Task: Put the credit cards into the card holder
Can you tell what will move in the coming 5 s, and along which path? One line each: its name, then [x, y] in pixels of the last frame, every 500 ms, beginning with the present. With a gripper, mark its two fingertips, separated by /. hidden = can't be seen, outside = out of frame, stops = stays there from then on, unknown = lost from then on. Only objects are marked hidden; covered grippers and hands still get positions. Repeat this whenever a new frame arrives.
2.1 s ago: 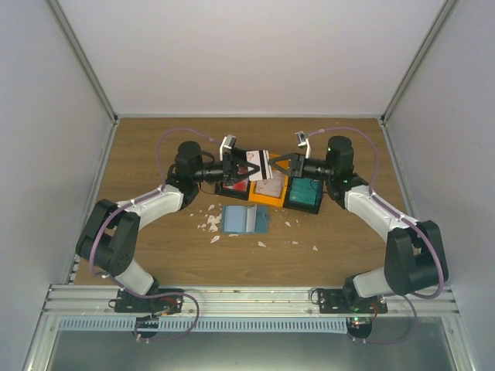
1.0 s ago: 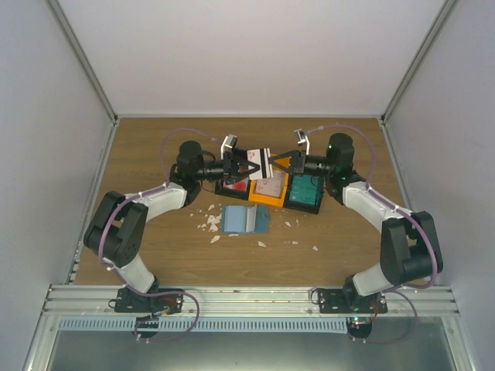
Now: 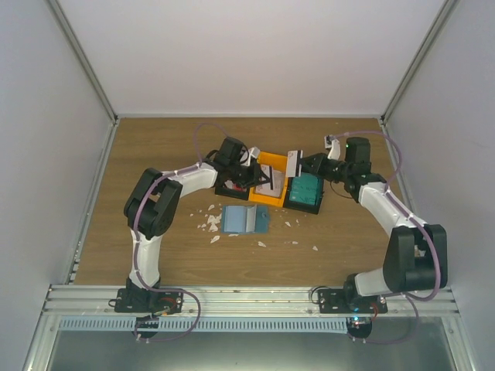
white credit card with black stripe: [294, 164] [290, 166] [272, 192] [259, 205] [250, 207] [248, 214] [245, 219] [237, 221] stops
white credit card with black stripe: [266, 178] [272, 187] stops
robot's left gripper: [268, 181]/[270, 181] [264, 184]/[272, 184] [240, 184]/[254, 184] [225, 218]/[234, 217] [223, 215]/[228, 215] [223, 218]/[229, 217] stops
robot's right gripper: [300, 161]/[300, 161] [296, 164]/[296, 164] [280, 184]/[280, 184] [259, 208]/[259, 208] [255, 206]/[255, 206] [255, 212]/[255, 212] [251, 215]/[251, 215] [244, 217]/[244, 217] [241, 218]/[241, 219] [236, 217]/[245, 219] [240, 222]/[242, 222]

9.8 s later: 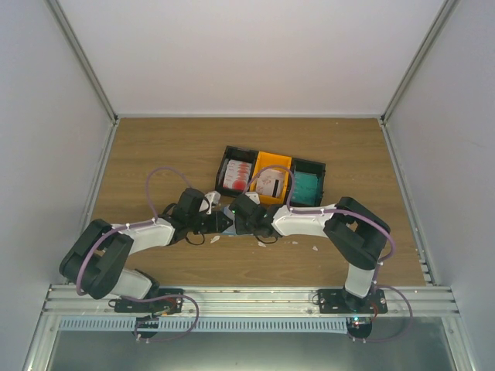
white credit card with black stripe: [234, 220] [237, 219] [247, 219] [254, 220] stops
robot's left gripper: [227, 223]/[232, 222] [232, 225]/[239, 225] [244, 223]/[252, 223] [247, 217]/[259, 218] [243, 199]/[253, 199] stops
robot's right gripper: [243, 222]/[243, 222] [248, 221]/[252, 221] [268, 195]/[277, 196] [284, 173]/[295, 172] [268, 173]/[279, 167] [264, 182]/[274, 175] [262, 185]/[272, 177] [264, 185]/[271, 179] [263, 184]/[270, 178] [263, 190]/[269, 185] [262, 193]/[269, 188]

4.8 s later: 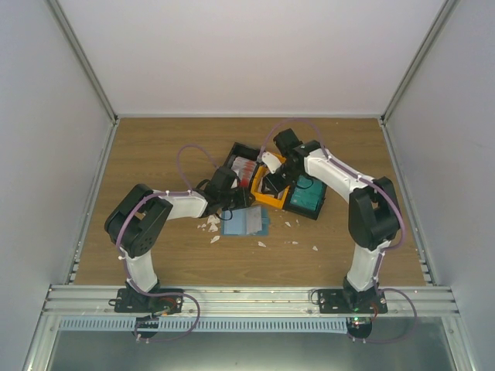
white credit card with black stripe: [270, 186] [270, 186] [270, 186] [270, 185] [270, 185] [263, 196] [258, 190] [256, 171] [256, 168] [255, 170] [254, 178]
white credit card with black stripe: [269, 185] [269, 185] [269, 185] [269, 184] [270, 185] [263, 196] [259, 191] [258, 171] [257, 169] [256, 170] [254, 179]
robot's left gripper: [246, 200]/[254, 198] [246, 199]/[254, 198] [246, 199]/[254, 198] [246, 198]/[254, 197] [247, 180]/[261, 181] [249, 196]/[256, 202] [256, 203]/[256, 203] [255, 177]/[255, 177] [254, 173]/[254, 172] stops
robot's right gripper: [263, 192]/[268, 188] [259, 187]/[266, 182] [262, 198]/[271, 191] [272, 185]/[272, 185] [267, 172]/[267, 171] [257, 191]/[257, 191] [261, 194]/[266, 183] [269, 169]/[273, 170] [261, 171]/[261, 172] [263, 172]/[263, 172] [261, 182]/[261, 182]

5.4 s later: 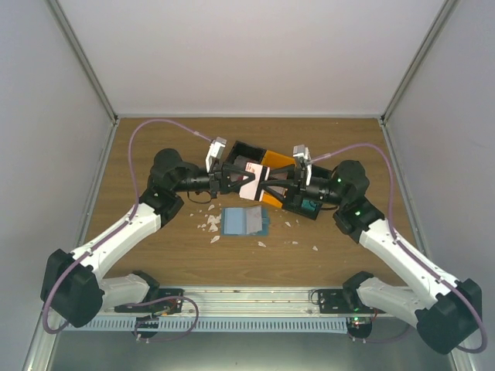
white credit card with black stripe: [254, 182] [254, 185] [254, 188] [253, 191] [251, 192] [251, 192] [250, 193] [249, 196] [249, 191] [248, 193] [251, 180]
white credit card with black stripe: [254, 182] [254, 185] [254, 188] [254, 191] [252, 192] [252, 192] [251, 193] [250, 196] [250, 191] [249, 193] [252, 180]
robot's left gripper: [254, 176]/[254, 176] [254, 179]/[254, 180] [254, 183]/[254, 183] [253, 185]/[253, 186] [251, 186]/[251, 187] [251, 187]/[251, 187] [251, 187]/[251, 188] [249, 191]/[249, 192] [250, 183]/[249, 184] [249, 188]/[249, 188] [252, 173]/[251, 174]
robot's right gripper: [261, 184]/[264, 175] [268, 166]/[271, 159] [266, 170]/[270, 161] [266, 172]/[269, 165] [265, 176]/[268, 166] [268, 179]/[271, 165] [266, 178]/[267, 169] [262, 184]/[261, 177] [259, 173]/[258, 169] stops

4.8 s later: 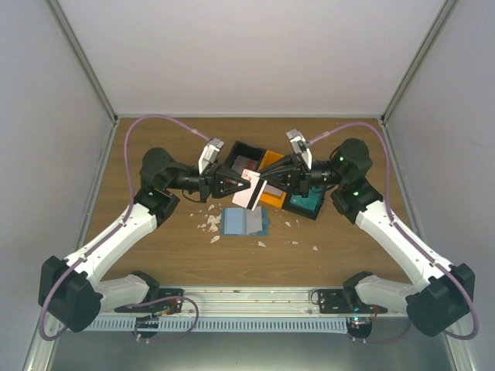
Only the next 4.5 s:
white credit card with black stripe: [249, 189] [253, 166] [251, 168] [238, 181] [226, 195] [221, 211] [218, 220] stops
white credit card with black stripe: [250, 189] [256, 167] [255, 168] [260, 177] [263, 186] [256, 205] [251, 218] [247, 219] [244, 220] [240, 220]
robot's left gripper: [250, 183]/[249, 184] [255, 160]/[255, 160] [253, 161]/[253, 161] [242, 170]/[242, 170] [222, 192]/[223, 192] [218, 213]/[218, 212] [218, 216]/[218, 216] [218, 217]/[219, 217] [217, 213]/[217, 213] [216, 218]/[217, 218]
robot's right gripper: [260, 178]/[259, 174] [259, 165]/[259, 165] [260, 164]/[260, 164] [267, 167]/[267, 167] [262, 188]/[262, 188] [252, 213]/[252, 213] [253, 213]/[253, 213] [249, 216]/[249, 216] [246, 216]/[246, 216] [241, 218]/[242, 218]

